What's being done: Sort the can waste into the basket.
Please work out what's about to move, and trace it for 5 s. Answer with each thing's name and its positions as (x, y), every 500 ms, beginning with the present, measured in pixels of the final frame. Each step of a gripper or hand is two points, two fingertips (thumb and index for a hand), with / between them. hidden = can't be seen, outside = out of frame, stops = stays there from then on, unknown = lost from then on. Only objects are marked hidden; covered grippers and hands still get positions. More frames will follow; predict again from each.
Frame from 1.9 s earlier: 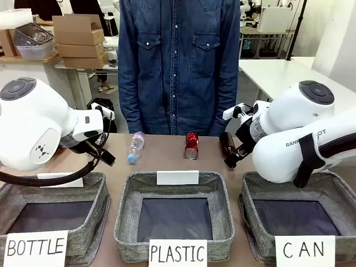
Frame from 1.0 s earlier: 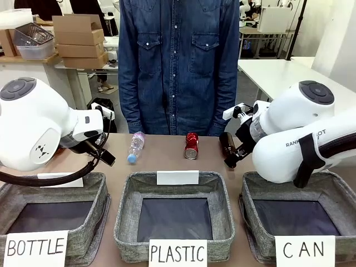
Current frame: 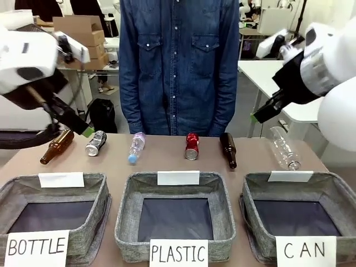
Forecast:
large clear plastic bottle: (284, 148) (284, 148) (284, 148) (284, 148) (286, 149) (253, 119) (212, 82) (177, 84) (172, 211) (176, 214) (178, 215)
hand on the right: outside outside outside (231, 123)/(234, 129) (265, 142)/(289, 145) (245, 114)/(260, 125) (211, 75)/(211, 96) (181, 72)/(172, 99) (170, 180)/(177, 197) (175, 156)/(181, 170) (184, 125)/(186, 134)
robot's left gripper: (88, 132)/(68, 113) (85, 144)/(71, 137) (4, 100)/(9, 126) (9, 82)/(14, 114) outside outside stops
robot's right gripper: (274, 98)/(253, 116) (275, 114)/(255, 121) (320, 130)/(322, 109) (327, 124)/(331, 95) (327, 132)/(329, 104) (305, 127)/(300, 103) (349, 131)/(346, 106) (278, 132)/(265, 116) (336, 128)/(328, 107) (307, 132)/(295, 117) (331, 123)/(321, 104)

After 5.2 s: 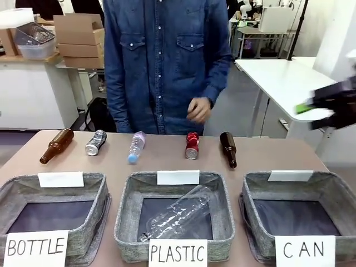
small plastic bottle with blue cap: (136, 147) (136, 147) (136, 147) (136, 147) (139, 134) (145, 113) (150, 91) (162, 64) (167, 62) (145, 159) (139, 211)
crushed red can: (191, 146) (191, 146) (191, 146) (191, 146) (193, 145) (195, 144) (198, 142) (216, 131) (243, 122) (309, 123) (333, 140)
hand on the left: outside outside outside (132, 132)/(126, 136) (137, 121)/(132, 128) (144, 101)/(143, 116) (152, 81)/(154, 103) (156, 60)/(171, 72) (158, 60)/(179, 65) (154, 146)/(153, 156) (153, 176)/(146, 187)
hand on the right: (189, 111)/(188, 117) (198, 135)/(201, 137) outside outside outside outside outside outside outside outside outside
robot's right gripper: (312, 126)/(298, 110) (232, 130)/(210, 120) (213, 143)/(191, 141) (204, 144)/(183, 143) (199, 150)/(187, 149) (199, 150)/(188, 150) (196, 151)/(192, 150) (197, 149)/(194, 149) (233, 128)/(229, 126) (313, 132)/(311, 129) (326, 153)/(324, 151)

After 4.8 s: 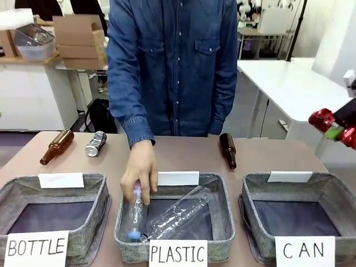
small plastic bottle with blue cap: (136, 211) (143, 212) (145, 212) (145, 212) (146, 212) (149, 211) stops
crushed red can: (336, 129) (329, 155) (328, 162) (321, 189) (311, 227) (311, 234) stops
dark brown glass bottle: (228, 149) (228, 149) (228, 149) (228, 149) (228, 149) (228, 149) (228, 149) (228, 149) (215, 149) (177, 69) (172, 37)
hand on the left: (155, 191)/(146, 204) (151, 154)/(145, 162) (148, 137)/(144, 140) outside outside outside outside outside outside (149, 133)/(144, 136) (155, 84)/(157, 100)
hand on the right: outside outside outside outside outside outside outside (226, 133)/(234, 139) (208, 138)/(222, 150) (178, 67)/(173, 79) (175, 36)/(163, 48)
robot's left gripper: outside outside outside outside outside outside outside outside outside outside outside/(5, 114)
robot's right gripper: (326, 142)/(324, 138) (328, 175)/(328, 176) (328, 178)/(330, 181) (328, 174)/(336, 188) (328, 175)/(335, 189) (324, 169)/(331, 181) (320, 121)/(336, 97) (316, 122)/(331, 99) stops

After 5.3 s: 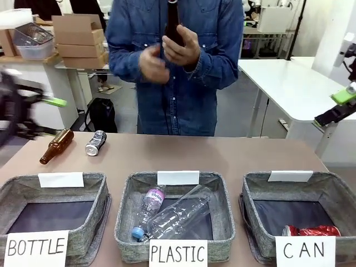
dark brown glass bottle: (174, 29) (173, 33) (122, 43) (80, 150) (55, 215) stops
hand on the left: (159, 46)/(168, 72) (166, 27)/(179, 44) (135, 37)/(135, 63) (95, 147)/(83, 167) (81, 183)/(62, 198) (108, 136)/(95, 147) (136, 133)/(131, 137) outside outside outside (63, 141)/(46, 145)
hand on the right: (179, 27)/(164, 38) (180, 31)/(166, 48) (190, 114)/(190, 120) (201, 126)/(204, 129) (207, 134)/(212, 136) (205, 135)/(210, 137) outside outside outside outside outside
robot's left gripper: (59, 104)/(54, 130) (46, 93)/(39, 119) (3, 90)/(2, 121) outside outside outside (46, 122)/(22, 132) (89, 131)/(67, 132) (107, 144)/(88, 142) (105, 150)/(94, 149) (102, 150)/(94, 149)

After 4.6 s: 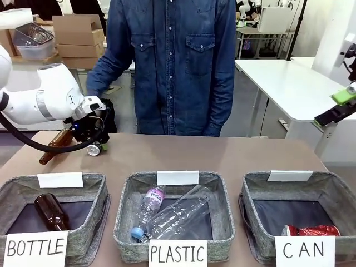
amber glass bottle: (57, 146) (58, 146) (61, 132) (117, 80) (165, 39) (164, 48) (97, 134) (31, 219) (29, 219) stops
crushed black can: (97, 143) (97, 142) (106, 145) (34, 143) hidden hidden hidden hidden hidden hidden hidden
hand on the left: outside (63, 141)/(46, 145) (66, 132)/(53, 133) (122, 70)/(120, 91) (154, 35)/(170, 47) (154, 43)/(169, 57) (97, 126)/(93, 143) (41, 210)/(17, 229) (78, 180)/(62, 194) (116, 151)/(107, 159) (139, 133)/(133, 137)
robot's left gripper: (101, 150)/(99, 150) (102, 150)/(94, 149) (111, 152)/(104, 151) (39, 154)/(45, 153) outside outside outside outside outside outside outside

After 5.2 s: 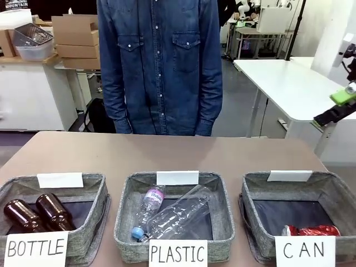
crushed black can: hidden (134, 125) (157, 133) (185, 138) (256, 155) (287, 164) (292, 167) (281, 203) (271, 214) stops
robot's left gripper: outside (128, 141)/(134, 138) (158, 151)/(164, 147) (192, 160)/(195, 153) (278, 181)/(280, 174) (287, 180)/(284, 175) (291, 179)/(283, 168) (297, 179)/(289, 167) (300, 177)/(291, 164) (265, 129)/(253, 122) (197, 84)/(177, 88)
robot's right gripper: (318, 123)/(334, 101) (319, 123)/(334, 101) (319, 123)/(334, 101) (330, 126)/(344, 103) outside outside outside outside outside outside (302, 128)/(301, 104)

